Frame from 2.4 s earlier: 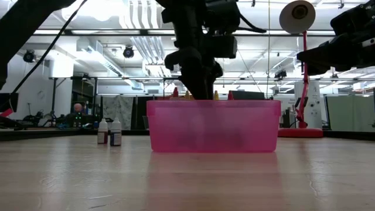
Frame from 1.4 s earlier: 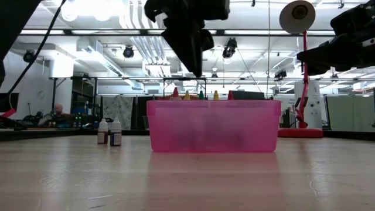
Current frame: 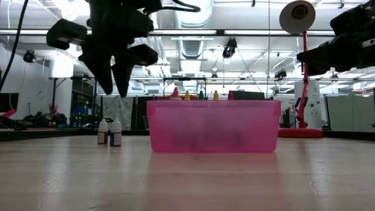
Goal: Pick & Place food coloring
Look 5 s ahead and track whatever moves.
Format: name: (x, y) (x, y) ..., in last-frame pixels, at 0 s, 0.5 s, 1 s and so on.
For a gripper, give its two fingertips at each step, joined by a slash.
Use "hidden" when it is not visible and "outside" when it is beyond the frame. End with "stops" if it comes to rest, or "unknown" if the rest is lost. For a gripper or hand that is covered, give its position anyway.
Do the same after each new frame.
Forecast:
blue food coloring bottle: (116, 132) (116, 132) (116, 132) (116, 132) (116, 132) (116, 132) (116, 132) (114, 132) (136, 100) (168, 83) (188, 85)
robot's left gripper: (126, 94)/(116, 94) (125, 104)/(115, 104) (125, 113)/(115, 114) (124, 124)/(115, 125) (123, 131)/(114, 131) (126, 130)/(117, 131) (126, 130)/(118, 130) (121, 128)/(117, 128) (145, 90)/(142, 89) (176, 77)/(174, 77) (194, 80)/(192, 79)

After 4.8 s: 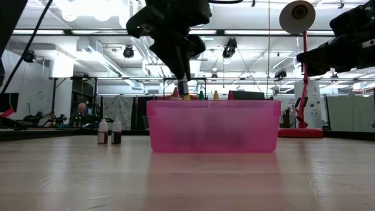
blue food coloring bottle: (183, 83) (195, 89) (207, 94) (210, 103) (211, 111) (212, 120) (212, 127) stops
robot's left gripper: (188, 79)/(186, 78) (207, 75)/(205, 74) (212, 87)/(210, 87) (217, 93)/(216, 93) (213, 106)/(212, 106) (215, 112)/(214, 112) (218, 117)/(217, 118) (222, 116)/(221, 116) (219, 118)/(217, 118) (216, 119)/(215, 120) (221, 111)/(220, 111)

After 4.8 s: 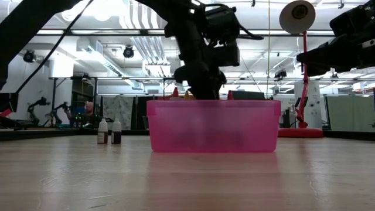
robot's left gripper: (220, 115)/(219, 115) (219, 111)/(219, 112) (219, 110)/(219, 111) (220, 104)/(219, 105) (227, 90)/(226, 90) (214, 109)/(213, 110) (213, 113)/(211, 113) (213, 123)/(211, 123) (215, 123)/(213, 124) (216, 123)/(212, 124) (221, 109)/(217, 109)

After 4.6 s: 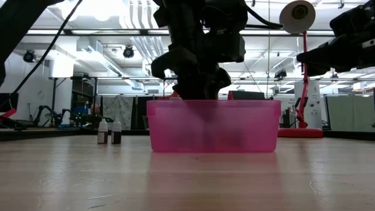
robot's left gripper: (216, 123)/(212, 124) (225, 99)/(221, 99) (228, 83)/(226, 82) (206, 70)/(203, 69) (163, 81)/(159, 79) (137, 100)/(132, 100) (126, 111)/(121, 110) (123, 123)/(117, 123) (123, 131)/(117, 131) (124, 132)/(120, 131) (121, 129)/(120, 129)

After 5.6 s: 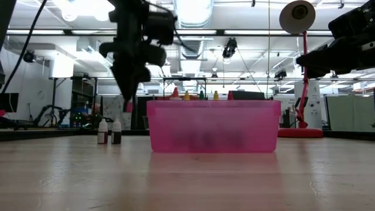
pink food coloring bottle: (128, 102) (152, 75) (174, 79) (181, 95) (181, 104) (180, 111) (179, 119) (180, 127) (182, 132) stops
robot's left gripper: (132, 102)/(131, 102) (155, 72)/(153, 71) (179, 77)/(176, 76) (187, 94)/(183, 95) (185, 101)/(182, 102) (183, 108)/(179, 109) (182, 119)/(178, 119) (180, 129)/(177, 129) (188, 131)/(181, 132) (190, 131)/(182, 132) (191, 131)/(184, 132)

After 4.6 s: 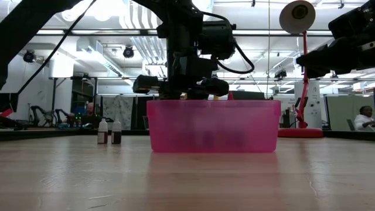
robot's left gripper: (190, 131)/(183, 132) (191, 131)/(184, 132) (192, 131)/(184, 132) (196, 130)/(181, 132) (192, 123)/(177, 125) (193, 96)/(179, 98) (187, 78)/(178, 77) (153, 84)/(145, 82) (106, 103)/(93, 102) (114, 114)/(103, 114) (114, 126)/(105, 127)

